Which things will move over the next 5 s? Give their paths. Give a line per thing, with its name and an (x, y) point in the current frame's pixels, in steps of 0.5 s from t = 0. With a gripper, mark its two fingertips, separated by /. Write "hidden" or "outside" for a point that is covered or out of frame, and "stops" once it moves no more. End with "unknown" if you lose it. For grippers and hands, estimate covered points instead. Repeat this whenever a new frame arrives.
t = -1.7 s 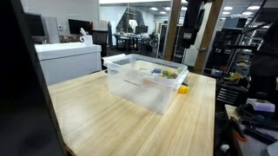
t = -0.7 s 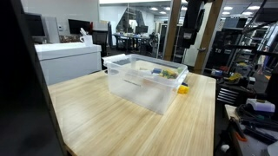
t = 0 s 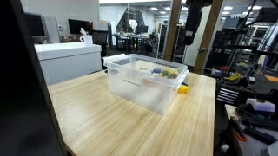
gripper: (190, 44)/(187, 45) (187, 44)/(188, 43) (184, 49)/(186, 50) (189, 56)/(189, 59) (186, 61)/(181, 64) (188, 63)/(183, 67) (192, 66)/(187, 71) (181, 65)/(177, 69) (179, 65)/(178, 68) (174, 68)/(173, 72) (174, 75)/(173, 79)

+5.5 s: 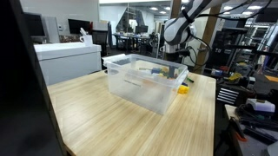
green toy tractor: (169, 76) (167, 72) (166, 69) (164, 65) (164, 57) (151, 53) (136, 88) stops
gripper: (173, 78)/(172, 80) (171, 80)/(171, 81) (167, 74)/(167, 75) (169, 65)/(169, 66) (170, 58)/(170, 59) (158, 54)/(158, 55) (158, 54)/(159, 57) (171, 49)/(171, 53) (173, 54)/(173, 58) (169, 60)/(170, 64) (160, 62)/(162, 67)

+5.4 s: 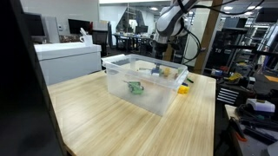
blue cube: (156, 71) (156, 72) (157, 72) (156, 72) (156, 72) (156, 72) (157, 72) (156, 57) (149, 41) (146, 52) (149, 83)
small white block: (155, 76) (156, 76) (156, 76) (155, 76) (155, 76) (154, 77) (154, 76) (153, 62) (147, 46) (146, 58) (155, 92)
gripper: (156, 65)/(157, 70) (151, 68)/(152, 73) (152, 69)/(153, 73) (154, 65)/(152, 70) (157, 69)/(154, 74) (158, 71)/(156, 76) (159, 74)/(158, 78) (159, 61)/(158, 66) (153, 41)/(151, 45) (144, 41)/(145, 47) (150, 50)/(154, 55)

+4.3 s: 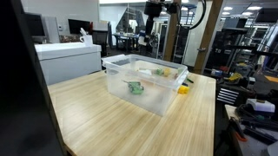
blue cube: (144, 36) (148, 71) (149, 87) stops
small white block: (142, 41) (151, 78) (160, 96) (162, 98) stops
gripper: (147, 38)/(146, 42) (146, 48)/(150, 54) (156, 49)/(160, 54) (169, 51)/(175, 54) (173, 61)/(183, 64) (172, 67)/(185, 69) (172, 74)/(187, 76) (175, 78)/(191, 79) (174, 78)/(189, 80) (173, 82)/(189, 83) (170, 81)/(186, 83)

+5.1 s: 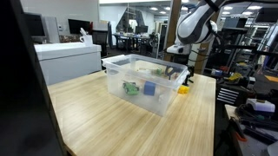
dark blue block: (183, 85) (183, 85) (179, 85) (176, 84) (174, 81) (169, 73) (158, 58) (146, 57) (138, 82) stops
gripper: (170, 82)/(185, 83) (169, 83)/(184, 84) (171, 82)/(179, 83) (174, 81)/(175, 81) (172, 80)/(173, 80) (168, 72)/(168, 72) (158, 56)/(159, 56) (145, 40)/(146, 40) (143, 38)/(149, 42) (162, 43)/(170, 49) (179, 56)/(187, 60)

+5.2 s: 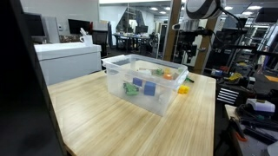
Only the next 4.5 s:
tan wooden block: (175, 76) (175, 76) (175, 77) (172, 78) (160, 82) (147, 86) (142, 88) stops
gripper: (180, 59)/(188, 63) (179, 69)/(187, 74) (176, 76)/(181, 80) (173, 65)/(177, 69) (153, 39)/(157, 43) (149, 43)/(160, 50) (163, 43)/(165, 49) (173, 57)/(174, 62) (165, 61)/(170, 66) (162, 67)/(171, 71)

